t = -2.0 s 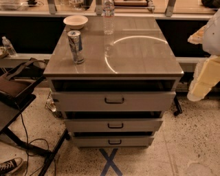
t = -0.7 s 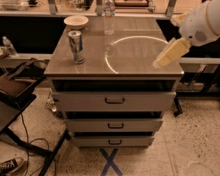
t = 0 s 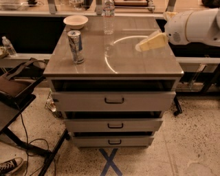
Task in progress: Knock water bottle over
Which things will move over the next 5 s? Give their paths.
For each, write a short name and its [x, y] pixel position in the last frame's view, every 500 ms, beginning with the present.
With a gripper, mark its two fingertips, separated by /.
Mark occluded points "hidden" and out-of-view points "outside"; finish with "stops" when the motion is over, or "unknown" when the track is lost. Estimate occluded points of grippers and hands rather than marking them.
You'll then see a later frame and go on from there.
robot gripper with yellow fingers: [137, 49]/[139, 45] [133, 44]/[134, 40] [130, 41]/[130, 37] [124, 32]/[124, 29] [122, 25]/[122, 21] [118, 19]/[119, 15] [112, 16]/[113, 12] [108, 15]/[109, 11] [104, 14]/[106, 11] [104, 16]/[105, 12] [104, 19]/[105, 14]

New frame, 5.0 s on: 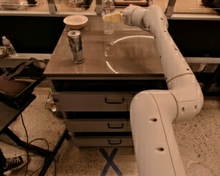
clear plastic water bottle: [109, 17] [109, 17] [109, 17] [108, 17] [107, 17] [107, 17] [107, 17] [113, 17] [121, 17] [126, 19] [127, 24]
robot gripper with yellow fingers: [104, 19]/[105, 14] [101, 18]/[103, 14] [99, 18]/[101, 14] [99, 17]/[100, 13] [102, 15]/[103, 13] [102, 15]/[102, 13] [101, 15]/[102, 13] [108, 15]/[108, 13] [115, 15]/[116, 13] [119, 18]/[119, 16] [119, 24]/[119, 22]

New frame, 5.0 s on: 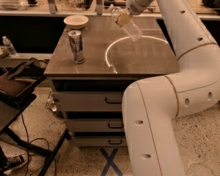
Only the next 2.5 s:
clear plastic water bottle: [127, 24] [124, 34] [120, 38] [118, 40] stops
robot gripper with yellow fingers: [119, 24]/[119, 22] [117, 35]/[117, 32] [114, 41]/[115, 37] [113, 44]/[113, 39] stops

